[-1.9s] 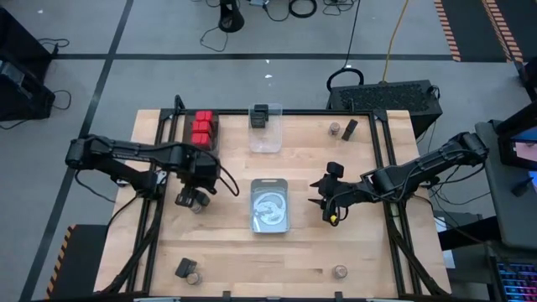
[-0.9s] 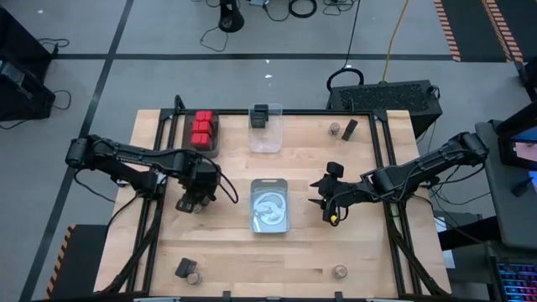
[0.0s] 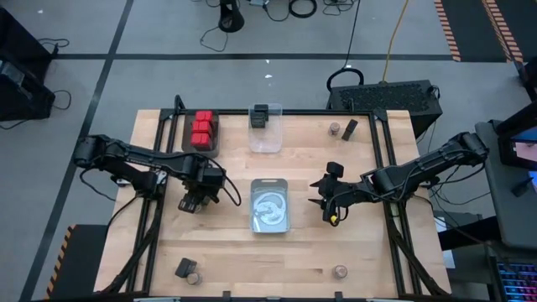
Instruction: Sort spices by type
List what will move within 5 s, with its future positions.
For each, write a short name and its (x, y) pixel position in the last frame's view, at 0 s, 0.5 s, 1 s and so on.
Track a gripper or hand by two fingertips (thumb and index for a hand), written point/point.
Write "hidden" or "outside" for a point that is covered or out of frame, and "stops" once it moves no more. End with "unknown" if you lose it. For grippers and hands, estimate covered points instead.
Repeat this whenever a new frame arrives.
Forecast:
black spice tin: (200, 199) (200, 199) (217, 174) (241, 147) (264, 120) (264, 125) (261, 126) (260, 126) (259, 127) (259, 128) hidden
robot's left gripper: (202, 189)/(198, 200) (202, 191)/(199, 198) (222, 166)/(219, 173) (248, 131)/(247, 139) (259, 115)/(259, 123) (260, 120)/(260, 127) (257, 120)/(257, 127) (257, 119)/(256, 127) (256, 117)/(256, 126) (257, 118)/(257, 126) (261, 126)/(261, 135)

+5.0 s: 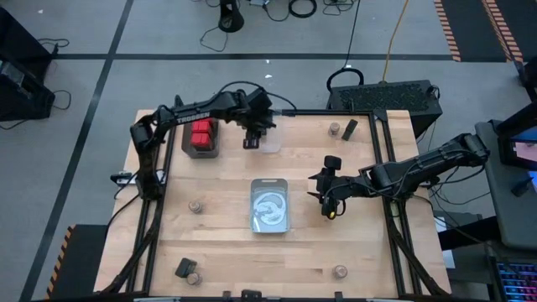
robot's left gripper: (261, 126)/(261, 135) (250, 157)/(249, 165) (241, 177)/(240, 188) (214, 213)/(213, 224) (196, 238)/(194, 250) (188, 251)/(194, 260) (177, 266)/(185, 274) (179, 263)/(186, 272) (183, 260)/(189, 269) (185, 259)/(195, 270) (178, 258)/(192, 272)
robot's right gripper: (308, 191)/(309, 179) (307, 192)/(309, 180) (307, 198)/(309, 186) (306, 208)/(307, 195) stops

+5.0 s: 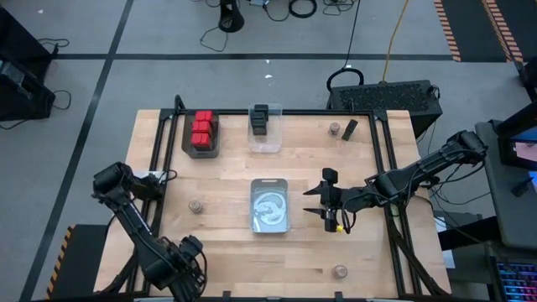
black spice tin: hidden hidden hidden hidden hidden hidden (212, 215) (232, 162) (251, 137) (257, 131) (258, 133)
robot's left gripper: (178, 258)/(192, 272) (178, 262)/(191, 277) (178, 259)/(191, 273) (182, 256)/(189, 264) (186, 254)/(192, 261) (188, 239)/(194, 247) (209, 196)/(213, 204) (228, 142)/(231, 149) (248, 123)/(249, 131) (258, 118)/(257, 125) (260, 122)/(259, 130)
robot's right gripper: (304, 208)/(304, 195) (304, 208)/(304, 195) (304, 208)/(304, 195) (304, 208)/(304, 195) (304, 208)/(304, 195) (304, 208)/(304, 195) (303, 208)/(303, 194) (302, 201)/(302, 188) (302, 170)/(306, 159) (304, 161)/(309, 151) (303, 162)/(308, 152)

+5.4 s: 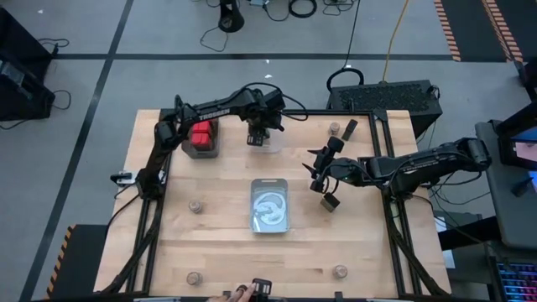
human hand: (267, 300)/(253, 284) (274, 300)/(246, 287) (280, 299)/(244, 288) (283, 298)/(245, 287) (283, 298)/(244, 286) (283, 298)/(243, 282) (283, 300)/(249, 284) (281, 300)/(258, 286) (280, 300)/(258, 293) (279, 300)/(257, 297) (277, 300)/(254, 294)
robot's left gripper: (262, 123)/(261, 131) (264, 122)/(263, 130) (265, 121)/(264, 129) (264, 122)/(262, 129) (264, 121)/(262, 129) (262, 117)/(259, 128) (266, 116)/(262, 129) (278, 112)/(276, 126) (277, 125)/(277, 127) (278, 129)/(278, 130) (271, 131)/(271, 131)

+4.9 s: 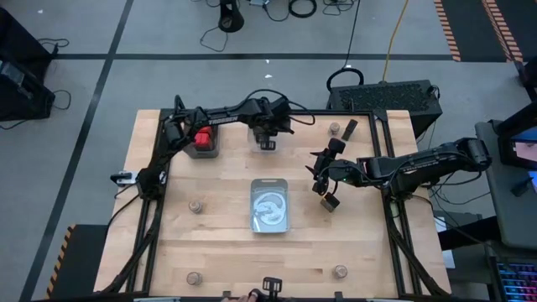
robot's left gripper: (274, 131)/(274, 131) (276, 130)/(276, 130) (286, 133)/(286, 133) (294, 165)/(294, 165) (317, 188)/(317, 189) (328, 188)/(327, 194) (335, 181)/(331, 200) (337, 188)/(331, 206) (336, 188)/(329, 206) (333, 190)/(326, 207) (332, 192)/(327, 205)
robot's right gripper: (306, 165)/(311, 154) (306, 165)/(311, 154) (307, 166)/(311, 155) (329, 172)/(333, 162) (338, 192)/(338, 192) stops

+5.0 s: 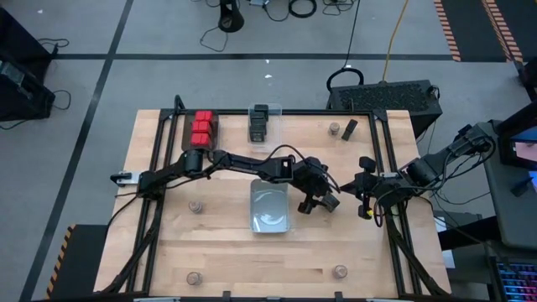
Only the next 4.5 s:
black spice tin: (330, 202) (330, 202) (332, 196) (320, 176) (292, 148) (277, 139) (266, 135) (261, 137) (259, 138) (256, 138)
robot's left gripper: (332, 192)/(327, 205) (331, 194)/(328, 203) (334, 190)/(331, 198) (322, 167)/(318, 175) (296, 138)/(294, 147) (272, 123)/(271, 131) (265, 122)/(265, 129) (261, 130)/(261, 137) (259, 127)/(259, 134) (254, 128)/(255, 135)
robot's right gripper: (340, 189)/(340, 189) (340, 189)/(340, 189) (340, 189)/(340, 189) (340, 190)/(340, 190) (337, 192)/(337, 192) (334, 195)/(334, 195) stops

